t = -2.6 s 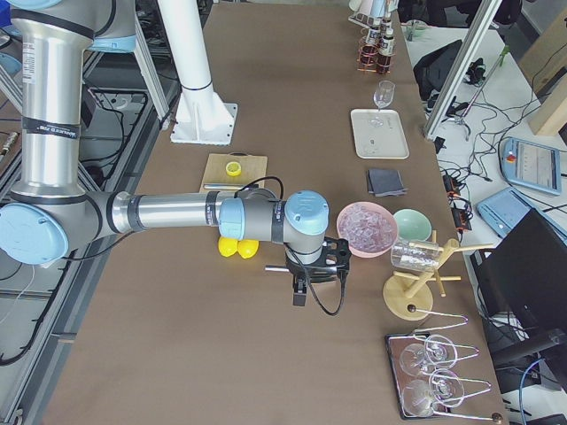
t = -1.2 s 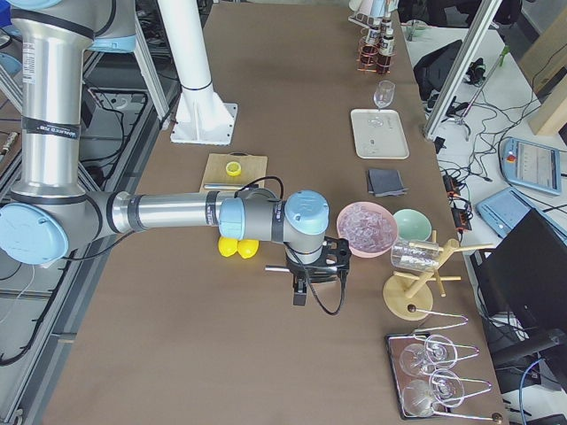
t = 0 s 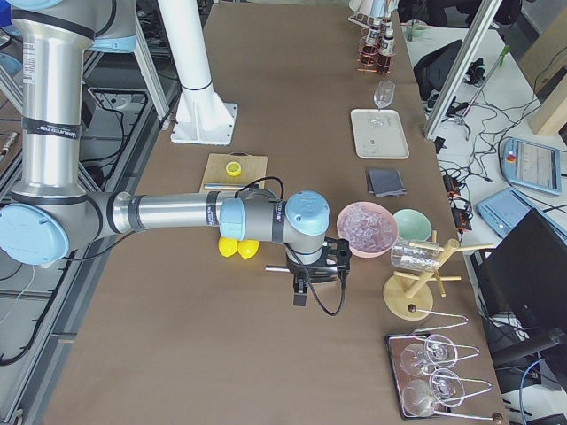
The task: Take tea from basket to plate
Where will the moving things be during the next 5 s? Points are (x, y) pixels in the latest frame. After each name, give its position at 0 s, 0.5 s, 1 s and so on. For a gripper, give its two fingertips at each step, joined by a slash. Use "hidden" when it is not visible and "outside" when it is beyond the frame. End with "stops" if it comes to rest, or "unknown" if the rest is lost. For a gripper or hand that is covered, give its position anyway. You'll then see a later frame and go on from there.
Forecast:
tea bottle: (384, 52) (384, 52) (384, 52) (384, 52) (384, 52) (384, 52) (385, 52) (387, 46) (388, 41) (376, 35) (365, 29)
copper wire basket: (376, 50) (376, 50) (376, 50) (376, 50) (376, 50) (376, 50) (376, 49) (376, 44) (375, 38) (364, 32) (353, 26)
tea bottle: (370, 44) (370, 44) (370, 44) (370, 44) (370, 44) (370, 44) (370, 44) (371, 38) (370, 32) (358, 26) (346, 20)
tea bottle: (384, 37) (384, 37) (384, 37) (384, 37) (384, 37) (384, 37) (384, 37) (384, 31) (383, 25) (372, 19) (361, 14)
robot's left gripper: outside outside outside outside outside outside/(379, 1) outside/(379, 2) outside/(385, 1) outside outside outside

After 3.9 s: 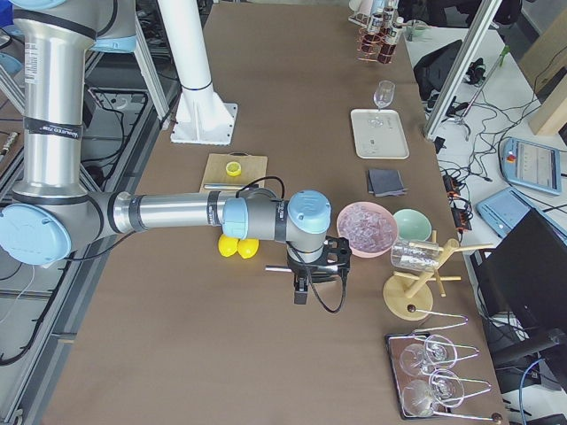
tea bottle: (390, 42) (378, 36) (367, 30) (358, 29) (351, 30) (338, 47) (322, 70) (306, 94) (301, 103) (302, 106) (302, 109)
copper wire basket: (377, 39) (366, 33) (355, 27) (346, 26) (338, 28) (325, 42) (309, 64) (293, 85) (288, 93) (288, 97) (289, 100)
tea bottle: (372, 33) (360, 27) (348, 21) (339, 20) (331, 22) (318, 37) (302, 57) (287, 78) (281, 87) (281, 92) (280, 96)
tea bottle: (384, 26) (374, 20) (363, 15) (354, 13) (348, 15) (336, 29) (321, 50) (307, 70) (301, 78) (301, 82) (300, 85)
robot's left gripper: outside outside outside outside outside (332, 3)/(327, 3) (316, 29)/(311, 30) (306, 44)/(300, 43) (298, 52)/(293, 51) (296, 57)/(291, 57) (295, 58)/(289, 58)
robot's right gripper: (300, 267)/(299, 298) (300, 267)/(299, 297) (300, 266)/(299, 297) (300, 266)/(299, 297) (300, 267)/(300, 298) (299, 268)/(299, 298) (299, 268)/(298, 299) (298, 264)/(299, 294) (299, 240)/(296, 270) (302, 202)/(294, 228) (314, 165)/(300, 186)

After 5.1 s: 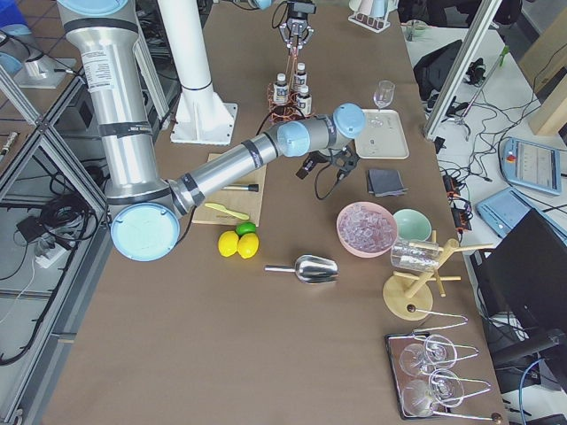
tea bottle: (302, 110) (302, 113) (301, 115) (302, 114) (303, 113) (303, 112) (304, 111) (308, 109) (324, 101) (340, 92) (355, 99)
tea bottle: (280, 97) (280, 101) (280, 104) (280, 104) (280, 104) (280, 104) (281, 104) (281, 104) (283, 100) (285, 97) (289, 89)
robot's left gripper: (295, 57)/(289, 57) (295, 58)/(289, 57) (294, 59)/(288, 59) (294, 59)/(288, 59) (294, 59)/(289, 59) (294, 59)/(288, 58) (294, 59)/(288, 59) (294, 59)/(288, 59) (294, 59)/(289, 59) (295, 56)/(290, 56) (300, 46)/(295, 46)
robot's right gripper: (314, 155)/(300, 174) (314, 118)/(301, 134) (304, 99)/(294, 113) (305, 92)/(295, 106) (310, 86)/(300, 99) (310, 87)/(300, 98) (305, 91)/(301, 96) (307, 88)/(303, 93) (314, 71)/(308, 76) (331, 58)/(325, 63) (366, 74)/(361, 80)

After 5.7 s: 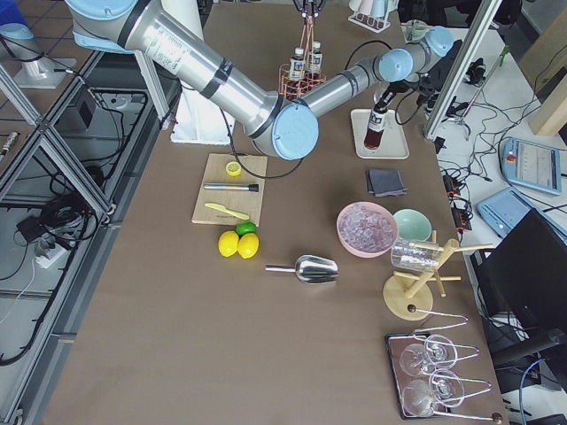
copper wire basket: (302, 78) (329, 53) (355, 30) (371, 16) (384, 24) (384, 32) (384, 41) (381, 44) (379, 47) (379, 50) (380, 52)
tea bottle: (296, 71) (323, 45) (348, 21) (362, 11) (376, 17) (377, 25) (377, 34) (375, 38) (372, 40) (373, 43) (373, 45)
tea bottle: (315, 65) (339, 40) (362, 17) (379, 7) (392, 13) (393, 20) (393, 28) (392, 32) (389, 35) (390, 38) (391, 40)
robot's left gripper: (320, 15)/(314, 16) outside outside outside outside outside outside outside outside stops
robot's right gripper: (382, 105)/(378, 111) (383, 104)/(380, 110) (380, 103)/(378, 110) (379, 103)/(376, 111) (381, 95)/(378, 106) (364, 93)/(359, 108) (327, 138)/(325, 158) (295, 200)/(299, 224) (271, 256)/(277, 284) (263, 282)/(268, 314) (262, 287)/(264, 320)

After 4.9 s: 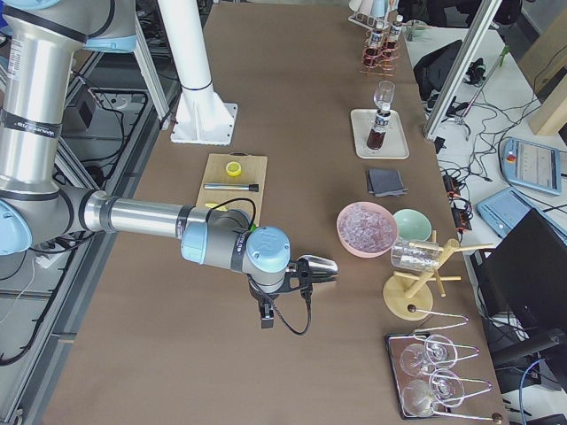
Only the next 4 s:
robot's right gripper: (263, 286)/(265, 319) (258, 290)/(260, 324) (238, 294)/(235, 329) (221, 288)/(215, 323) (214, 275)/(211, 308) (212, 276)/(208, 309) (210, 281)/(207, 314) (208, 288)/(204, 321) (209, 289)/(205, 322)

